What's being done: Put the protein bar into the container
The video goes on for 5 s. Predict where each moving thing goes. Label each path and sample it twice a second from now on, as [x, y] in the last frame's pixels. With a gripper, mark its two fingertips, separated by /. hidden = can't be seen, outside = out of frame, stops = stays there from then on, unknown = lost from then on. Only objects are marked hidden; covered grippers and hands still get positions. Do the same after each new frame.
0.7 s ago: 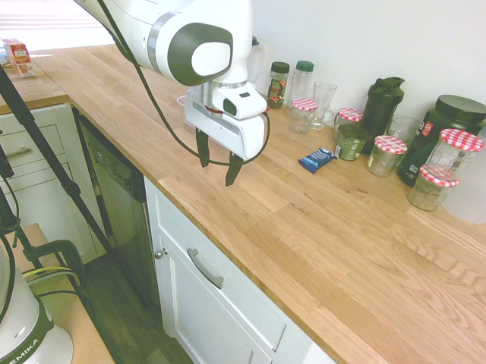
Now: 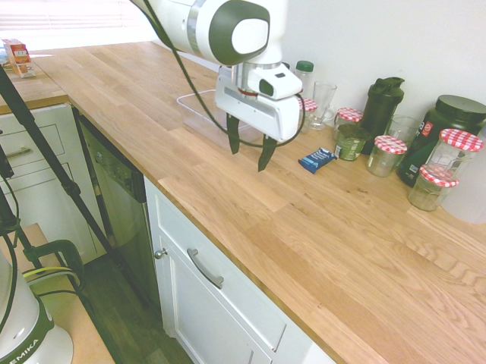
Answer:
blue protein bar: [317, 159] [317, 159] [317, 159] [317, 159] [317, 159] [317, 159] [317, 158] [316, 146] [316, 135] [298, 122] [259, 108]
gripper: [261, 169]/[237, 153] [297, 143]/[271, 131] [312, 147]/[287, 136] [318, 152]/[293, 141] [325, 161]/[301, 150] [333, 166]/[309, 155] [333, 168]/[309, 156] [330, 167]/[313, 159] [329, 150]/[318, 146] [287, 121]/[276, 118] [252, 105]/[242, 104]

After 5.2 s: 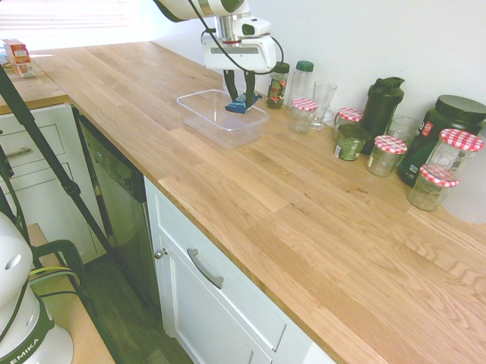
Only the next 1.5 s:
blue protein bar: [243, 102] [239, 110] [241, 118] [241, 133]
gripper: [250, 102]/[240, 101] [245, 111]/[236, 110] [247, 117]/[238, 117] [250, 116]/[238, 115]

